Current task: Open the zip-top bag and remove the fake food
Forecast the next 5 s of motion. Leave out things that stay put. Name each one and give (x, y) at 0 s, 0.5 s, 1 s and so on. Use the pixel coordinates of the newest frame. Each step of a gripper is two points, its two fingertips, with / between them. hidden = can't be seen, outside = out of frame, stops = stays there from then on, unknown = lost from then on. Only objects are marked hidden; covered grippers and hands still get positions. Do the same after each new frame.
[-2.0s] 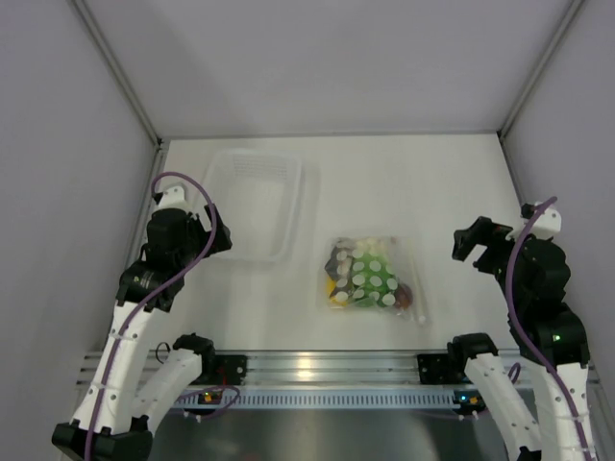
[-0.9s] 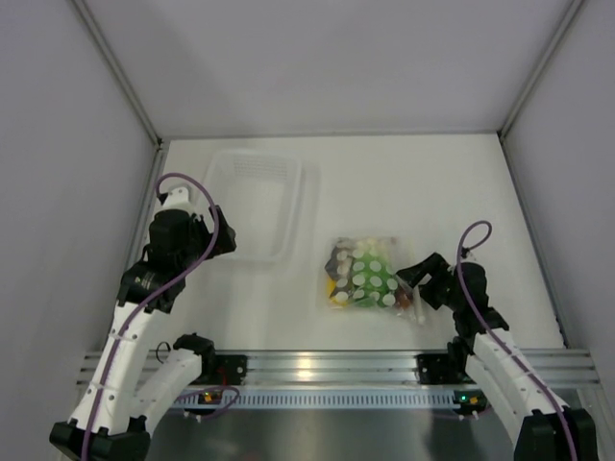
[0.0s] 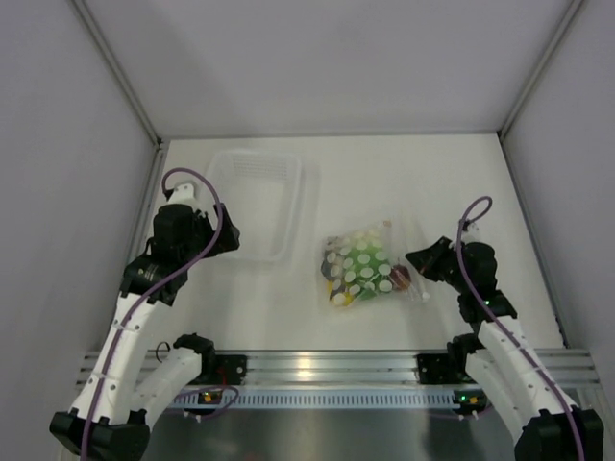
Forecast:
clear polka-dot zip-top bag: (373, 262) (364, 243) (353, 245) (349, 251) (346, 257) (343, 262) (352, 249) (360, 245) (362, 250) (360, 252) (359, 257)
dark red fake apple: (400, 278) (385, 250) (367, 250) (368, 253) (370, 256) (371, 259) (380, 244) (386, 240) (388, 245) (390, 246) (392, 249)
green and white fake lettuce: (366, 265) (356, 250) (348, 250) (345, 254) (341, 258) (338, 262) (343, 250) (348, 246) (349, 251) (348, 254) (348, 257)
yellow fake fruit: (339, 293) (364, 287) (377, 275) (373, 275) (369, 275) (365, 275) (376, 263) (384, 263) (388, 272) (387, 274) (387, 278)
robot's left gripper: (203, 239)/(237, 232) (243, 214)/(273, 214) (287, 201)/(312, 222) (324, 212)/(331, 247) (338, 238)/(338, 241) (342, 240)/(342, 240) (344, 230)/(344, 230) (343, 216)/(343, 216) (343, 220)/(343, 220) (342, 222)/(342, 222) (343, 225)/(343, 225)
robot's right gripper: (408, 254)/(408, 255) (380, 220)/(380, 220) (344, 226)/(344, 226) (338, 241)/(338, 240) (342, 240)/(342, 240) (359, 241)/(375, 225) (406, 235)/(434, 215) (400, 256)/(417, 233) (397, 253)/(409, 232) (401, 242)/(414, 222) (402, 245)/(410, 230)

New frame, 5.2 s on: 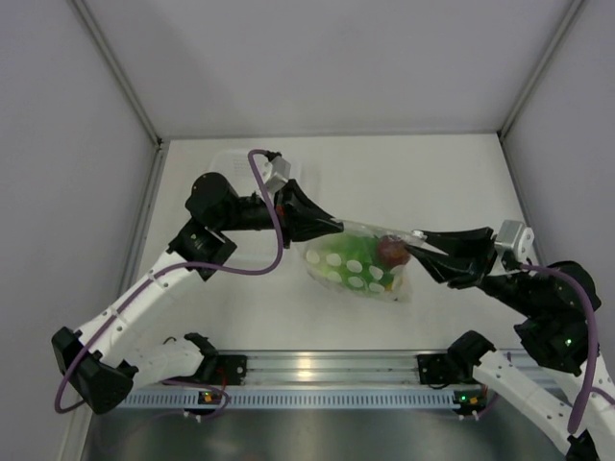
clear polka-dot zip-top bag: (359, 259) (358, 262) (361, 260) (370, 271) (372, 276) (379, 287) (379, 287) (380, 287) (384, 287) (393, 286) (396, 286)
dark red fake apple: (393, 251) (394, 254) (387, 247) (387, 264) (388, 268) (388, 277) (388, 276) (387, 276) (391, 274) (400, 270) (405, 273)
green and white fake lettuce: (348, 259) (348, 262) (352, 262) (362, 272) (364, 278) (374, 289) (374, 290) (375, 290) (379, 290) (390, 289) (396, 290)
yellow fake fruit: (387, 279) (387, 282) (388, 281) (400, 288) (403, 295) (414, 305) (414, 306) (414, 307) (418, 305) (431, 301) (437, 303)
robot's left gripper: (343, 226)/(343, 226) (344, 227)/(344, 227) (349, 231)/(349, 231) (350, 240)/(354, 251) (366, 207)/(367, 241) (389, 236)/(383, 260) (390, 249)/(386, 261) (391, 249)/(388, 258) (389, 251)/(389, 251) (348, 249)/(348, 249) (326, 253)/(327, 254)
robot's right gripper: (406, 242)/(412, 230) (408, 238)/(409, 238) (389, 232)/(389, 232) (390, 248)/(390, 248) (390, 251)/(390, 251) (387, 259)/(387, 259) (386, 257)/(386, 257) (386, 256)/(386, 256) (390, 254)/(390, 254) (400, 250)/(400, 249) (405, 254)/(405, 253)

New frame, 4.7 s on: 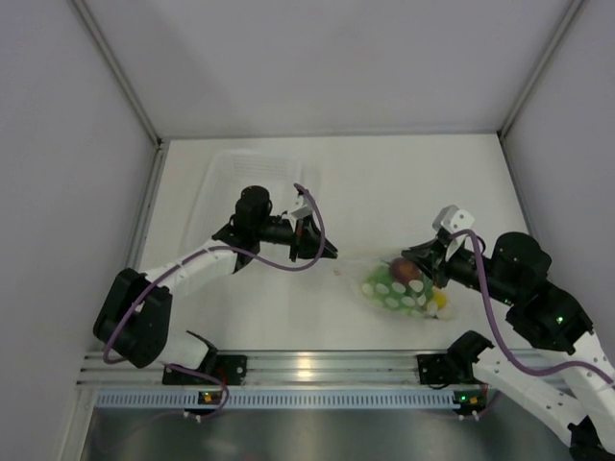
clear polka-dot zip-top bag: (397, 285) (396, 287) (392, 293) (387, 299) (386, 300) (386, 300) (386, 300) (385, 296) (375, 275) (357, 240) (352, 231)
dark red fake apple: (405, 271) (406, 274) (400, 280) (395, 285) (393, 286) (393, 286) (392, 286) (389, 281) (383, 262) (366, 232) (366, 222)
green and white fake lettuce: (395, 289) (397, 291) (391, 297) (387, 301) (386, 302) (386, 302) (386, 302) (385, 300) (375, 283) (350, 244) (343, 238)
yellow fake fruit: (437, 301) (436, 304) (430, 310) (425, 314) (424, 315) (424, 315) (424, 315) (422, 313) (421, 307) hidden hidden
robot's left gripper: (337, 253)/(337, 253) (323, 254)/(323, 254) (320, 237)/(322, 255) (341, 231)/(340, 256) (355, 250)/(353, 271) (353, 244)/(352, 264) (355, 249)/(354, 266) (355, 262)/(355, 262) (360, 237)/(360, 237) (355, 205)/(355, 205) (356, 204)/(356, 204)
robot's right gripper: (402, 250)/(402, 250) (405, 254)/(405, 254) (399, 263)/(399, 262) (393, 269)/(393, 269) (392, 270)/(392, 270) (392, 269)/(392, 269) (392, 269)/(392, 268) (390, 264)/(390, 263) (395, 238)/(398, 235) (393, 213)/(415, 211) (374, 233)/(391, 237)

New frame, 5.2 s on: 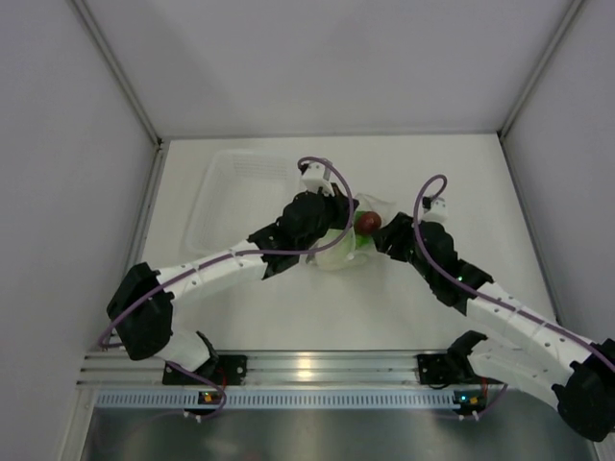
clear polka-dot zip-top bag: (352, 232) (358, 232) (375, 236) (373, 237) (372, 239) (367, 243) (365, 243) (366, 245) (364, 248) (352, 256) (343, 260)
dark red fake apple: (369, 223) (374, 222) (391, 227) (398, 234) (403, 237) (402, 246) (401, 247) (402, 238) (389, 204) (328, 169) (274, 181)
green and white fake lettuce: (344, 242) (352, 242) (370, 243) (371, 245) (372, 246) (367, 249) (365, 249) (366, 251) (363, 257) (351, 264) (341, 270)
yellow fake fruit: hidden hidden (347, 235) (350, 235) (352, 235) hidden hidden hidden (345, 219) (330, 228) (321, 234)
grey fake fish: hidden (326, 252) (345, 257) (345, 257) (345, 257) (337, 257) (334, 256) (333, 258) (330, 262) (318, 270) (307, 275)
robot's left gripper: (356, 202)/(356, 202) (354, 198)/(354, 198) (342, 201)/(342, 201) (361, 206)/(361, 206) (366, 207)/(366, 207) (376, 212)/(376, 212) (379, 217)/(379, 217) (374, 221)/(374, 221) (352, 232)/(352, 232) (337, 245)/(337, 245) (325, 249)/(325, 249)
robot's right gripper: (374, 232)/(388, 236) (388, 241)/(388, 242) (421, 240)/(422, 240) (409, 224)/(416, 224) (393, 231)/(411, 232) (392, 249)/(416, 253) (390, 250)/(408, 255) (395, 244)/(413, 247) (396, 203)/(417, 204) (322, 167)/(340, 162) (269, 182)/(283, 174)

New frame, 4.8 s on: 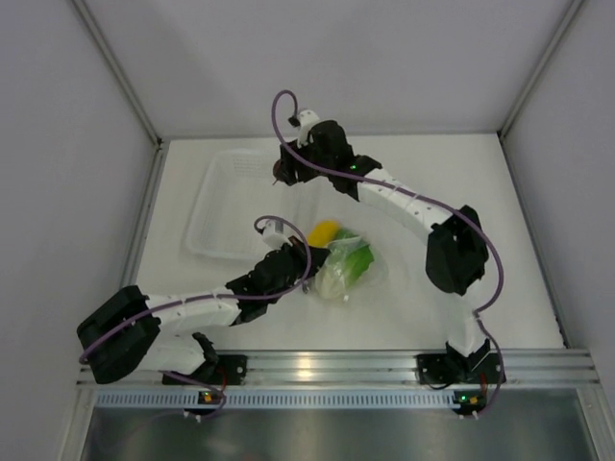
clear polka-dot zip-top bag: (345, 259) (341, 261) (339, 255) (340, 249) (348, 244) (342, 248) (337, 253) (330, 258) (327, 261) (334, 258) (349, 257)
dark red fake apple: (283, 170) (264, 194) (244, 201) (230, 204) (232, 203) (231, 203) (230, 203) stops
green and white fake lettuce: (343, 269) (339, 271) (338, 263) (340, 255) (349, 252) (346, 254) (343, 257) (336, 264) (333, 267) (340, 260) (358, 254)
yellow fake fruit: (323, 233) (319, 234) hidden hidden hidden hidden (303, 241) (293, 245) (287, 247) hidden (325, 267)
grey fake fish: (309, 275) (305, 275) (305, 272) (308, 270) (320, 268) (319, 272) (316, 277) (306, 285) (300, 290) (306, 288) (330, 291)
robot's left gripper: (327, 250)/(327, 250) (324, 248)/(324, 248) (329, 235)/(329, 235) (346, 215)/(346, 215) (359, 205)/(359, 205) (357, 199)/(357, 199) (346, 221)/(346, 221) (346, 224)/(346, 224) (348, 228)/(348, 228) (344, 226)/(344, 226) (340, 227)/(340, 227)
robot's right gripper: (277, 175)/(293, 168) (269, 183)/(291, 170) (328, 171)/(353, 165) (369, 222)/(386, 223) (356, 233)/(376, 241) (351, 221)/(374, 232) (335, 239)/(362, 248) (319, 247)/(341, 254) (320, 258)/(330, 261) (339, 247)/(340, 247) (359, 246)/(360, 246)

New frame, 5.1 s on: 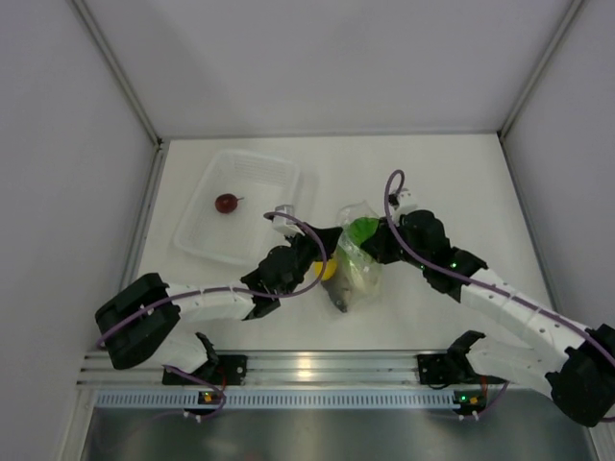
clear polka-dot zip-top bag: (352, 257) (370, 252) (378, 250) (379, 254) (381, 261) (382, 256) (376, 252) (369, 255) (368, 255) (369, 258) (372, 259)
green and white fake lettuce: (362, 254) (380, 244) (389, 235) (390, 241) (387, 256) (387, 256) (379, 255) (371, 255) (368, 257) (369, 251) (376, 238)
yellow fake fruit: (325, 267) (350, 257) (353, 243) (356, 241) (357, 248) hidden (357, 249) (352, 256) hidden hidden hidden
grey fake fish: (335, 292) (360, 282) (377, 279) (378, 284) (378, 290) (388, 281) (384, 275) (370, 281) (370, 279) (372, 284) (374, 287)
robot's left gripper: (340, 228)/(340, 228) (348, 235)/(348, 235) (376, 259)/(376, 259) (369, 254)/(369, 254) (357, 246)/(357, 246) (360, 243)/(360, 243) (354, 236)/(354, 236) (347, 228)/(347, 228) (353, 229)/(353, 229) (360, 235)/(360, 235) (362, 247)/(362, 247)
robot's right gripper: (364, 244)/(365, 244) (383, 234)/(384, 234) (388, 224)/(389, 224) (390, 230)/(391, 230) (389, 251)/(390, 251) (386, 250)/(387, 250) (377, 252)/(378, 252) (370, 254)/(371, 253) (362, 265)/(362, 264) (365, 254)/(365, 254) (382, 228)/(383, 228)

